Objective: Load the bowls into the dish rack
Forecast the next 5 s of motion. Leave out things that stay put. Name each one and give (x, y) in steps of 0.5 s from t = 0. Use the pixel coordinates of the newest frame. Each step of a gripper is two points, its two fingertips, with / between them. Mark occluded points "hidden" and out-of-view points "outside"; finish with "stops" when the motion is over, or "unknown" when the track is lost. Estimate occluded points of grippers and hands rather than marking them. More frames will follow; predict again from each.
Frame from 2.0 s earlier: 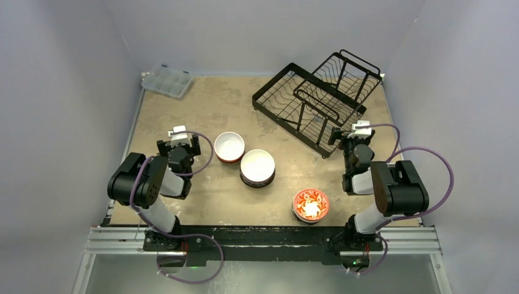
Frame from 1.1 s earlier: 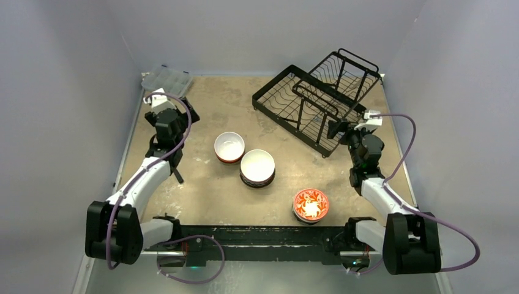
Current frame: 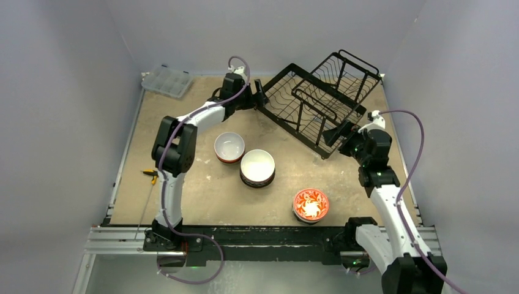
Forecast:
black wire dish rack: (315, 102) (315, 103) (313, 106) (313, 106) (313, 106) (313, 106) (312, 105) (311, 105) (311, 105) (308, 104) (296, 105)
robot's left gripper: (251, 104)/(268, 101) (260, 107)/(264, 105) (255, 116)/(255, 116) (251, 108)/(262, 103) (261, 99)/(268, 96) (254, 105)/(265, 100) (254, 113)/(265, 106) (262, 113)/(270, 105) (266, 111)/(270, 104) (262, 113)/(267, 107) (251, 120)/(257, 114)
robot's right gripper: (324, 132)/(342, 140) (324, 125)/(342, 131) (316, 121)/(333, 125) (314, 121)/(329, 123) (314, 121)/(329, 123) (314, 122)/(328, 124) (312, 122)/(327, 123) (312, 122)/(326, 123) (311, 124)/(326, 124) stops

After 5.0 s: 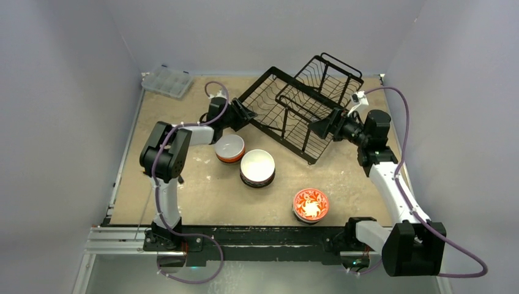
black wire dish rack: (295, 105) (285, 106) (285, 105) (288, 99) (288, 99) (279, 94) (272, 93) (265, 94) (256, 96) stops
orange bowl with white interior: (230, 149) (230, 149) (230, 149) (230, 149) (230, 149) (230, 149) (229, 149) (228, 151) (226, 158) (226, 162) (225, 162)
robot's left gripper: (250, 120)/(257, 115) (233, 122)/(244, 114) (211, 109)/(229, 103) (218, 111)/(235, 107) (229, 112)/(234, 111) (225, 118)/(226, 117) (220, 129)/(221, 128) (217, 135)/(218, 134) (213, 144)/(214, 143) (210, 145)/(229, 139) (203, 137)/(218, 131)
robot's right gripper: (308, 124)/(321, 124) (303, 123)/(316, 121) (307, 123)/(322, 123) (307, 137)/(321, 143) (308, 143)/(323, 150) (307, 141)/(309, 142) (304, 136)/(306, 137) (294, 131)/(297, 132) (289, 131)/(292, 132) (289, 127)/(302, 129) (289, 135)/(303, 137)

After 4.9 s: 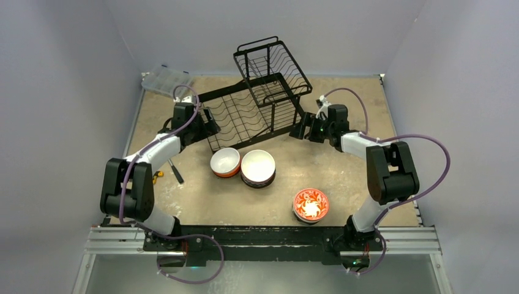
black wire dish rack: (255, 97) (256, 97) (256, 101) (252, 99) (249, 99) (246, 98) (244, 98) (244, 98) (244, 98) (242, 97) (236, 96)
orange bowl with white interior: (225, 162) (225, 162) (224, 166) (224, 169) (224, 171) (224, 174) stops
robot's left gripper: (203, 136)/(220, 129) (212, 139)/(214, 138) (211, 142)/(213, 141) (212, 146)/(214, 145) (214, 146)/(216, 145) (214, 147)/(215, 145) (224, 161)/(239, 154) (219, 158)/(235, 151) (210, 152)/(226, 144) (204, 149)/(221, 141) (201, 149)/(217, 140)
robot's right gripper: (290, 134)/(304, 136) (281, 137)/(293, 138) (279, 136)/(291, 137) (278, 132)/(289, 133) (275, 128)/(285, 130) (272, 124)/(283, 125) (273, 125)/(288, 126) (266, 131)/(281, 131) (257, 130)/(272, 132) (263, 124)/(271, 125) (260, 120)/(267, 119)

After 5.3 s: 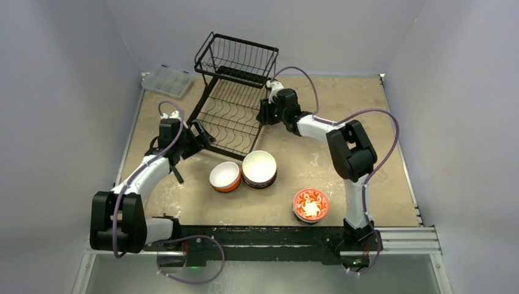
black wire dish rack: (232, 96) (221, 96) stops
white bowl: (259, 167) (259, 167) (259, 167) (259, 167) (259, 167) (259, 167) (259, 167) (259, 164) (259, 157) (259, 150) (255, 146)
robot's left gripper: (199, 149)/(215, 140) (198, 150)/(214, 142) (199, 151)/(215, 142) (206, 149)/(222, 142) (230, 141)/(246, 142) (226, 135)/(243, 137) (223, 127)/(242, 131) (232, 121)/(248, 131) (245, 132)/(249, 156) (255, 151)/(249, 172) (253, 169)/(252, 170)
robot's right gripper: (256, 119)/(264, 117) (250, 117)/(256, 113) (248, 118)/(259, 111) (252, 117)/(268, 108) (275, 122)/(289, 118) (263, 147)/(275, 138) (262, 158)/(270, 150) (267, 154)/(267, 154) (266, 144)/(266, 144) (267, 139)/(267, 138) (262, 136)/(262, 135)

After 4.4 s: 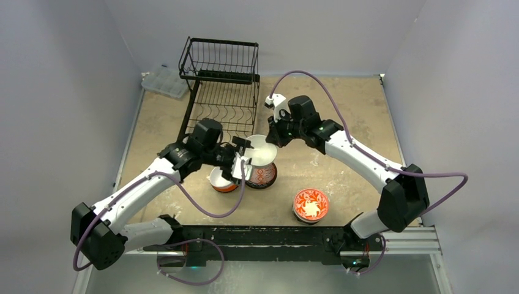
white bowl: (259, 150) (255, 147) (251, 143) (248, 139) (252, 138) (250, 136) (256, 136) (267, 136) (272, 136) stops
robot's left gripper: (255, 150)/(249, 173) (254, 168)/(253, 170) (254, 161)/(253, 163) (259, 155)/(259, 157) (262, 157)/(263, 159) (261, 154)/(261, 156) (257, 140)/(262, 157) (237, 121)/(257, 140) (193, 118)/(218, 118) (161, 129)/(183, 119) (182, 142)/(200, 132)
robot's right gripper: (267, 139)/(267, 139) (263, 136)/(263, 136) (263, 134)/(280, 124) (266, 141)/(274, 137) (255, 145)/(259, 142) (255, 143)/(258, 142) (258, 143)/(263, 142) (268, 140)/(278, 141) (271, 140)/(282, 139) stops

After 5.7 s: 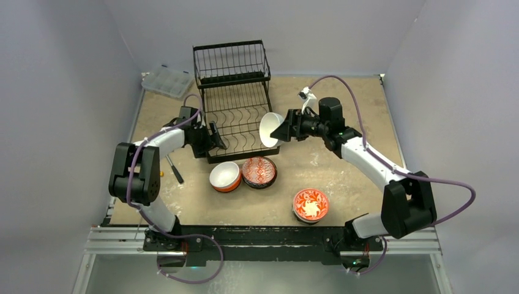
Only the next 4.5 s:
black wire dish rack: (236, 100) (239, 100) (241, 99) (243, 99) (247, 98) stops
white bowl: (272, 130) (274, 128) (275, 127) (276, 124) (276, 124) (277, 124) (268, 122) (258, 120) (246, 118) (240, 116)
robot's left gripper: (212, 154)/(226, 147) (222, 155)/(235, 147) (217, 143)/(234, 135) (219, 144)/(229, 140) (230, 152)/(236, 150) (222, 148)/(238, 141) (196, 135)/(213, 125) (189, 130)/(208, 121) (187, 134)/(207, 127) (188, 134)/(207, 127)
robot's right gripper: (272, 134)/(282, 132) (273, 133)/(284, 130) (273, 133)/(285, 129) (274, 130)/(286, 126) (275, 131)/(286, 126) (277, 130)/(289, 125) (269, 127)/(283, 121) (251, 127)/(265, 120) (240, 125)/(255, 118) (234, 123)/(249, 116)

